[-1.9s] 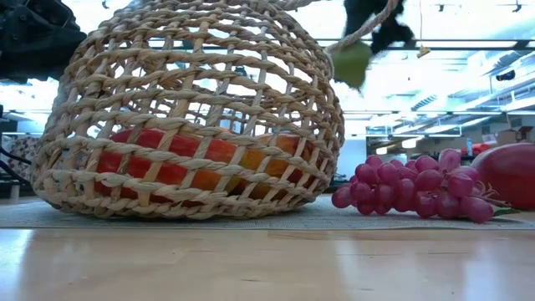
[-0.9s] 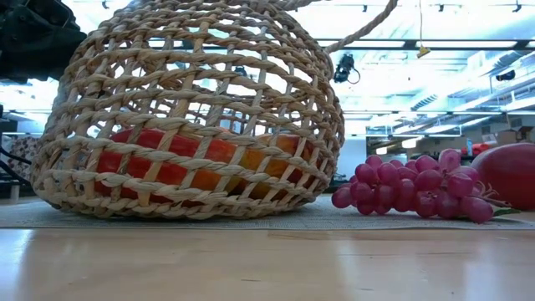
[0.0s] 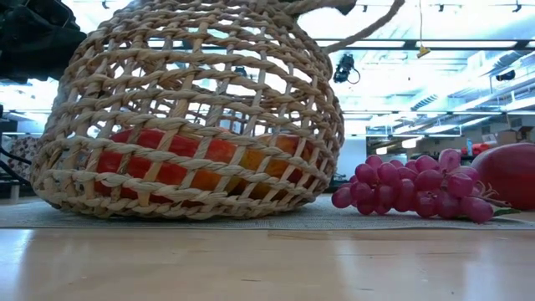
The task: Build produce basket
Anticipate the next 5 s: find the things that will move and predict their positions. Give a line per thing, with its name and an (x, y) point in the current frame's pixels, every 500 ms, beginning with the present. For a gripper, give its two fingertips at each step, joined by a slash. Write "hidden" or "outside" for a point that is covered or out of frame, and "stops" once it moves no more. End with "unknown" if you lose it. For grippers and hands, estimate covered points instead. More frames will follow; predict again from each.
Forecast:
green pear: hidden hidden (232, 40) (225, 71) (218, 103) (214, 129) (220, 134) (226, 139) stops
right black gripper: outside outside (224, 37)/(247, 45) (217, 65)/(240, 72) (211, 93)/(232, 98) (206, 115)/(226, 120) outside outside outside outside (462, 11)/(469, 12)

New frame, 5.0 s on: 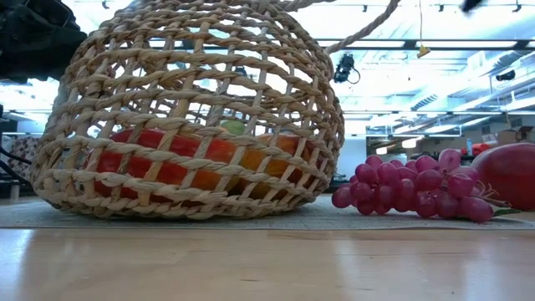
right black gripper: (462, 11)/(469, 12) (504, 143)/(517, 143) outside outside outside outside outside outside outside outside outside

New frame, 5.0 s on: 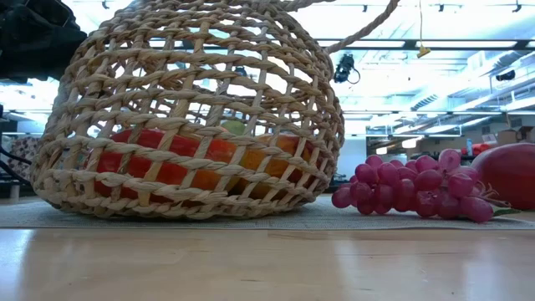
red-orange peach: hidden hidden hidden (247, 53) (237, 97) (231, 133) stops
right black gripper: outside outside outside (236, 45)/(256, 57) (228, 88)/(251, 97) (239, 73)/(258, 80) (353, 22)/(359, 23) (420, 21)/(424, 47) (475, 109)/(482, 117) (481, 157)/(501, 158) (481, 166)/(503, 167)

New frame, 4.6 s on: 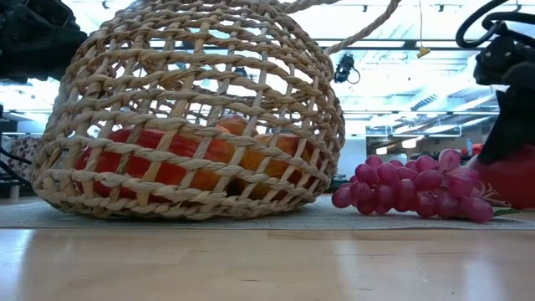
dark red mango: (510, 176) (511, 177) (513, 178) (494, 139) (444, 41) hidden hidden hidden hidden hidden hidden
right black gripper: (480, 163)/(503, 165) (481, 166)/(503, 168) (482, 169)/(502, 170) (469, 134)/(491, 137) (436, 41)/(464, 51) outside outside outside outside outside outside

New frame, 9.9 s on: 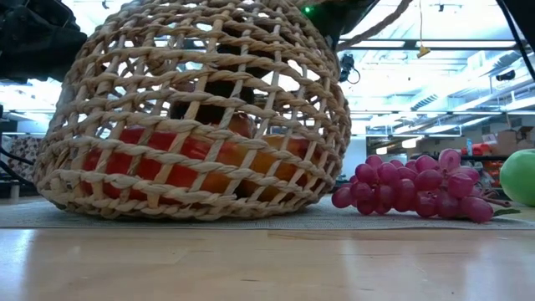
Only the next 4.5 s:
dark red mango: (204, 107) (203, 114) (203, 120) stops
right black gripper: (173, 117)/(209, 122) outside outside outside outside (508, 86)/(518, 100) (509, 105)/(519, 107) (508, 133)/(531, 125) (523, 162)/(533, 153) (527, 182)/(532, 167)

